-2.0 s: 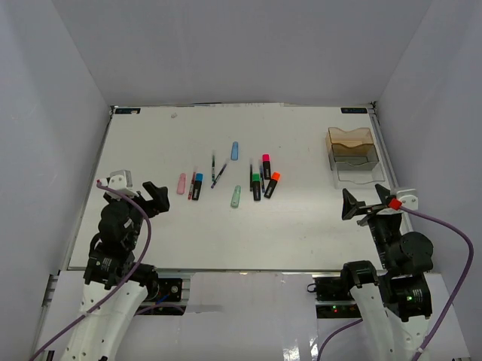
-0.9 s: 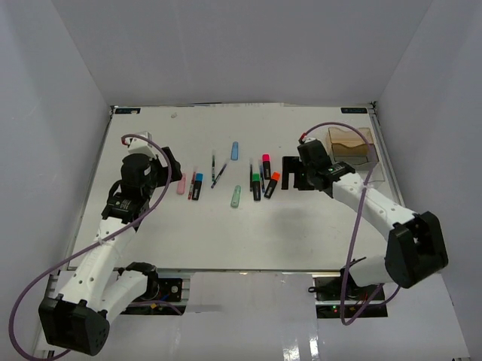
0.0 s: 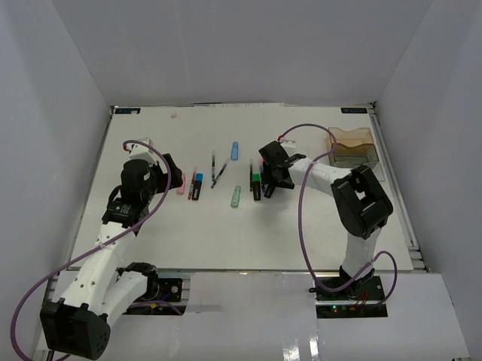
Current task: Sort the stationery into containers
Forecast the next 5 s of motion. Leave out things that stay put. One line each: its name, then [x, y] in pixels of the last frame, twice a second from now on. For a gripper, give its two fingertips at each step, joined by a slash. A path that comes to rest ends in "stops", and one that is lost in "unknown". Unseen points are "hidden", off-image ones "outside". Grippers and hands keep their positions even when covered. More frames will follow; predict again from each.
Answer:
orange-capped highlighter: [272, 185] [289, 185] [315, 178] [341, 175] [357, 172] hidden hidden hidden [351, 180] stops
robot's right gripper: [268, 182]/[285, 185] [284, 186]/[291, 187] [340, 159]/[346, 164] [364, 168]/[368, 174] [358, 167]/[362, 175] [351, 161]/[361, 176] [294, 151]/[316, 152] [263, 159]/[281, 156] [265, 165]/[276, 163] stops

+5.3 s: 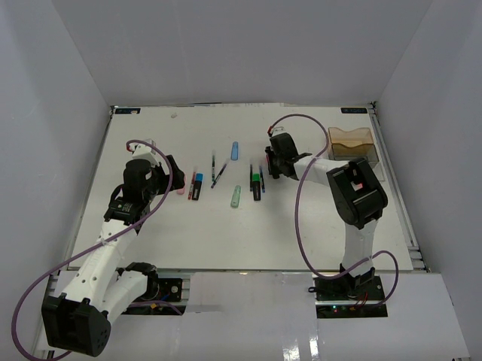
pink-capped highlighter: [272, 166] [314, 170] [359, 169] [352, 174] stops
green-capped highlighter: [257, 187] [257, 187] [257, 187] [257, 187] [257, 187] [257, 187] [257, 187] [257, 187] [257, 187] [260, 181] [295, 171]
robot's right gripper: [272, 168]/[277, 167] [314, 166]/[321, 167] [357, 165]/[362, 170] [352, 170]/[355, 176] [350, 165]/[358, 178] [301, 158]/[320, 163] [256, 178]/[270, 175] [254, 188]/[265, 186] [253, 192]/[261, 191] [255, 191]/[261, 190] [292, 161]/[299, 163]

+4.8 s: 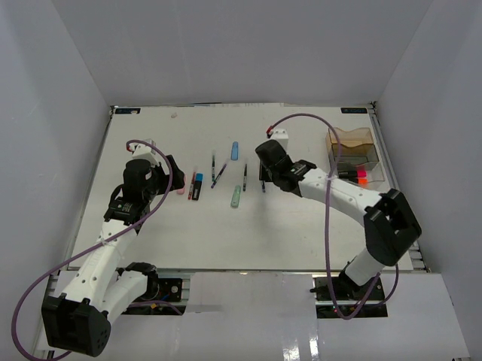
green-capped highlighter: [266, 170] [346, 172] [358, 172] [352, 173] [352, 174] [352, 174] hidden hidden hidden hidden [352, 174]
blue-capped highlighter: [197, 187] [197, 187] [197, 187] [197, 187] [197, 187] [197, 187] [197, 187] [197, 187] [199, 187] [207, 183] [221, 175]
robot's left gripper: [158, 178]/[182, 173] [158, 178]/[182, 173] [158, 178]/[182, 173] [158, 178]/[182, 173] [159, 178]/[183, 173] [180, 192]/[203, 188] [190, 191]/[211, 188] [192, 193]/[210, 191] [195, 195]/[207, 194] [201, 192]/[207, 192] [215, 184]/[221, 187]
robot's right gripper: [264, 171]/[271, 171] [344, 173]/[349, 178] [358, 172]/[361, 178] [351, 166]/[356, 175] [345, 152]/[359, 170] [329, 165]/[351, 171] [322, 178]/[343, 181] [322, 178]/[343, 181] [322, 179]/[343, 181] [312, 183]/[333, 183] [263, 180]/[279, 176]

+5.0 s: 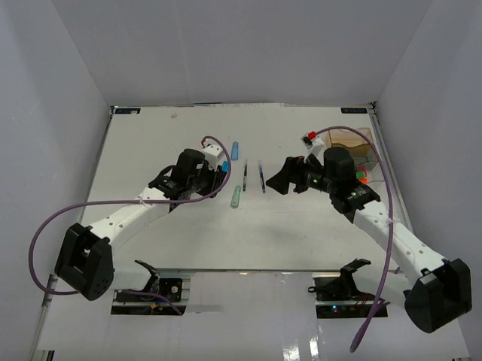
blue-capped highlighter: [221, 174] [225, 183] [225, 183] [246, 183] [303, 178] [352, 174] [355, 182] stops
robot's left gripper: [214, 184]/[221, 187] [220, 186]/[225, 190] [221, 185]/[226, 190] [213, 179]/[230, 195] [189, 171]/[212, 178] [180, 170]/[204, 173] [179, 170]/[203, 173] [170, 171]/[195, 170] [164, 171]/[189, 168] stops
robot's right gripper: [267, 181]/[282, 177] [230, 170]/[245, 166] [231, 168]/[235, 168] [249, 168]/[252, 168] [357, 156]/[360, 158] [360, 164]/[363, 166] [354, 154]/[373, 164] [273, 169]/[293, 167] [227, 198]/[245, 194] [230, 199]/[242, 198] [236, 194]/[242, 193]

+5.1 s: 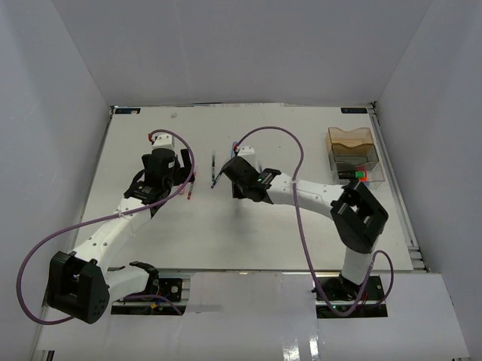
translucent pink correction tape: [182, 183] [182, 183] [182, 183] [182, 183] [182, 183] [182, 183] [182, 183] [182, 183] [183, 183] [196, 180] [218, 178]
robot's left gripper: [163, 171]/[188, 168] [163, 171]/[188, 168] [163, 172]/[188, 169] [163, 172]/[188, 169] [164, 173]/[188, 170] [163, 181]/[186, 178] [168, 185]/[187, 182] [173, 185]/[188, 183] [177, 187]/[184, 187] [193, 178]/[199, 179] [214, 184]/[219, 189]
robot's right gripper: [237, 189]/[244, 188] [322, 136]/[328, 139] [339, 135]/[343, 140] [345, 129]/[348, 134] [341, 128]/[349, 141] [330, 132]/[350, 142] [307, 172]/[328, 174] [306, 177]/[327, 179] [303, 179]/[324, 180] [270, 184]/[289, 179] [228, 177]/[245, 172]

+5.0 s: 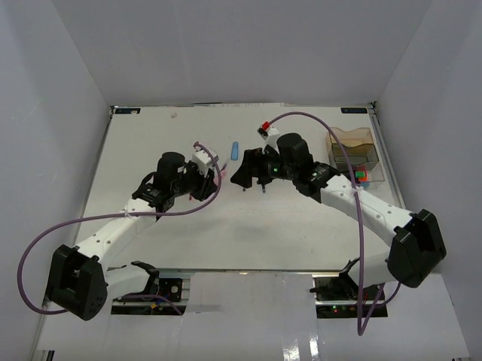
translucent pink correction tape: [218, 178] [217, 183] [217, 184] [244, 174] [317, 136] [344, 124] [342, 136] [342, 140] stops
robot's left gripper: [213, 183]/[218, 187] [215, 184]/[220, 189] [215, 182]/[220, 189] [208, 175]/[224, 193] [187, 172]/[209, 178] [178, 173]/[201, 174] [178, 174]/[201, 174] [192, 162]/[215, 161] [218, 147]/[240, 148] [228, 146]/[244, 147] [233, 148]/[239, 149]
robot's right gripper: [231, 178]/[248, 173] [218, 176]/[231, 173] [220, 179]/[223, 178] [237, 174]/[240, 174] [337, 130]/[339, 131] [347, 121]/[350, 122] [344, 131]/[351, 135] [349, 123]/[371, 131] [341, 152]/[364, 155] [331, 162]/[352, 164] [329, 162]/[351, 164]

